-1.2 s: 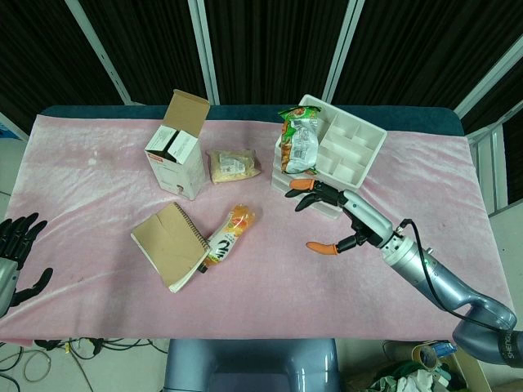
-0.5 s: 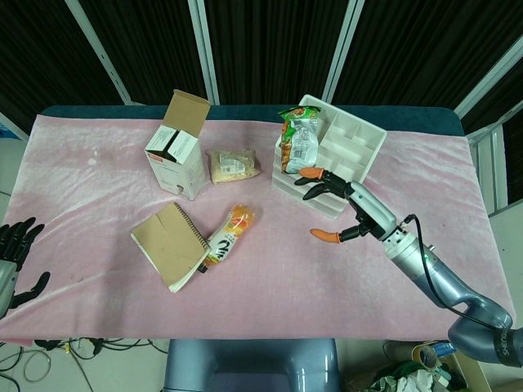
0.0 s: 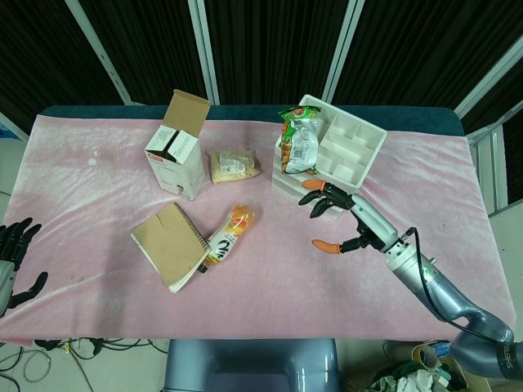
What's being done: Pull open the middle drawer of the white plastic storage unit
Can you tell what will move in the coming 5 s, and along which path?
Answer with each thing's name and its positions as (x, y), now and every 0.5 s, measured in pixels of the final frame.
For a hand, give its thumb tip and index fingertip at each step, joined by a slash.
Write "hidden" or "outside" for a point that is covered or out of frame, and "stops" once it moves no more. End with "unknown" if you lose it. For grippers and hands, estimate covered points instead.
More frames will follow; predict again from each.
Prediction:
clear plastic drawer: (324, 166) (324, 166) (324, 166) (324, 166) (324, 166) (324, 166) (324, 166) (324, 166) (322, 166) (320, 168) (314, 174)
right robot hand: (313, 242)/(302, 185) (302, 266)/(294, 212) (292, 233)/(289, 192) (289, 217)/(293, 180) (293, 212)/(296, 177) (297, 209)/(299, 178) (296, 209)/(299, 177) (293, 209)/(299, 176) (289, 209)/(296, 176) (285, 213)/(291, 180) (279, 221)/(284, 187)

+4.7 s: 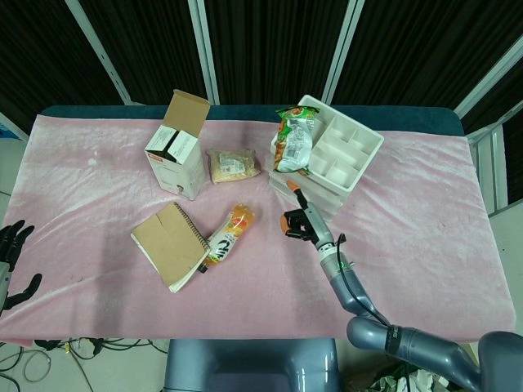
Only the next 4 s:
clear plastic drawer: (319, 170) (311, 177) (303, 185) (299, 190) (296, 193) stops
right robot hand: (283, 216)/(288, 182) (277, 224)/(280, 189) (270, 234)/(272, 198) (267, 241)/(269, 205) (267, 249)/(267, 214) (279, 259)/(277, 225) (320, 271)/(316, 238) (374, 278)/(380, 230) (421, 274)/(434, 222)

